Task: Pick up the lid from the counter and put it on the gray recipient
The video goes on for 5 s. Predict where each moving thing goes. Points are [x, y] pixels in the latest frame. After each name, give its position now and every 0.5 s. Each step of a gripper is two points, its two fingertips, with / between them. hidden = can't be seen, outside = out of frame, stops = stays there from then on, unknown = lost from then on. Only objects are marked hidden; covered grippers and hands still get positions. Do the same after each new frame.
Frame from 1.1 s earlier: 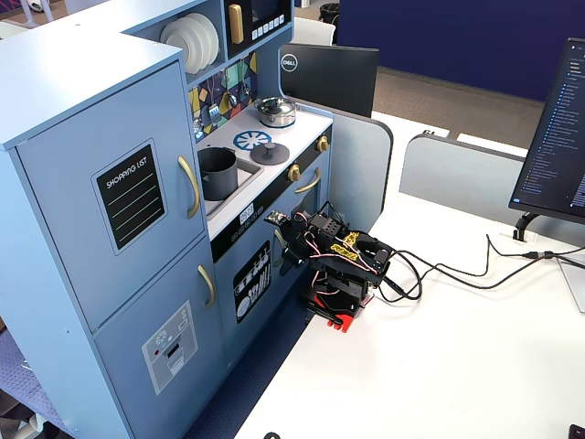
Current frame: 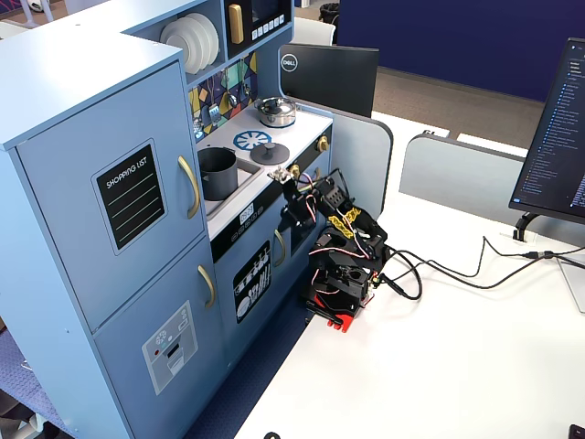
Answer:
gray lid: [270, 153] [270, 153] [270, 153] [270, 153] [270, 153] [270, 153] [270, 152] [265, 143] [236, 130] [216, 149] [215, 154]
black robot gripper: [278, 231]/[281, 230] [274, 205]/[277, 203] [271, 166]/[275, 163] [264, 159]/[273, 155] [258, 154]/[271, 148] [255, 151]/[270, 146] [260, 149]/[270, 145] [258, 140]/[266, 137] [231, 128]/[238, 123] [210, 146]/[217, 141] [208, 152]/[215, 145]

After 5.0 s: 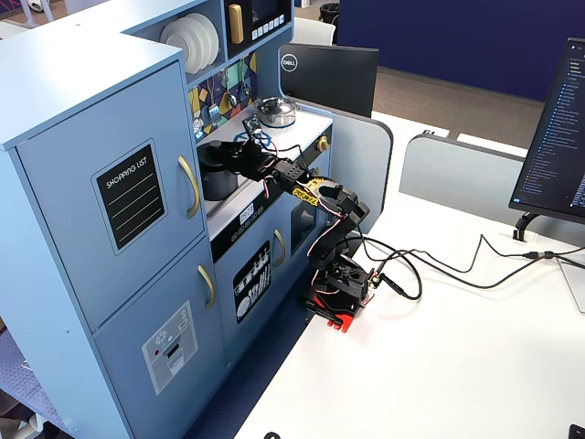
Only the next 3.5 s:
black robot gripper: [208, 152]/[215, 145] [206, 155]/[217, 147] [206, 161]/[221, 150] [209, 168]/[225, 155] [264, 207]/[269, 200] [272, 262]/[275, 260] [281, 274]/[283, 273] [281, 274]/[283, 273]

